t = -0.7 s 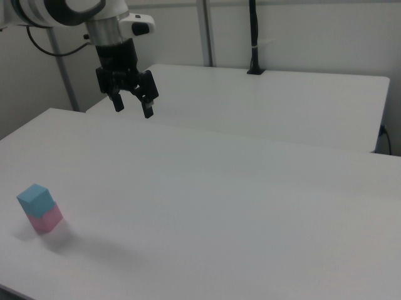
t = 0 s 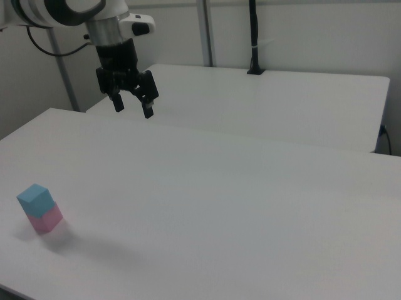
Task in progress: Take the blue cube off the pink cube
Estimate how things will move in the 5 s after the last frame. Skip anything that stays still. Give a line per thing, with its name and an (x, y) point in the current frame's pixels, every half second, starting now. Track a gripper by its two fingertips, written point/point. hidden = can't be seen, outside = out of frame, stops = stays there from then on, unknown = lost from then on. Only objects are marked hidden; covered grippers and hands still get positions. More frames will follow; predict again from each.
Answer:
blue cube: (36, 201) (36, 201) (36, 201) (36, 201) (36, 201) (36, 201) (40, 193) (52, 184) (119, 178) (158, 186) (165, 195)
gripper: (149, 116)/(122, 111) (149, 117)/(121, 112) (128, 122)/(95, 121) (69, 151)/(40, 145) (38, 185)/(12, 178) (42, 194)/(16, 189) (41, 202)/(24, 199) (55, 182)/(40, 178) (125, 167)/(109, 164) (171, 191)/(155, 188) (178, 194)/(155, 190)

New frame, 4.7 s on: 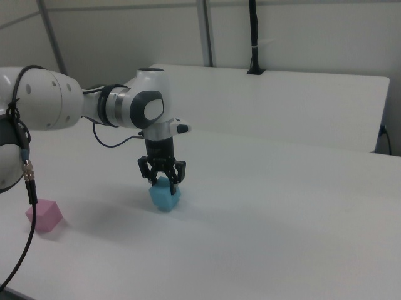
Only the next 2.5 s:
gripper: (173, 195)/(157, 192) (180, 191)/(154, 187) (163, 147)/(140, 141) (139, 124)/(116, 115) (152, 118)/(123, 113) (153, 116)/(126, 110)

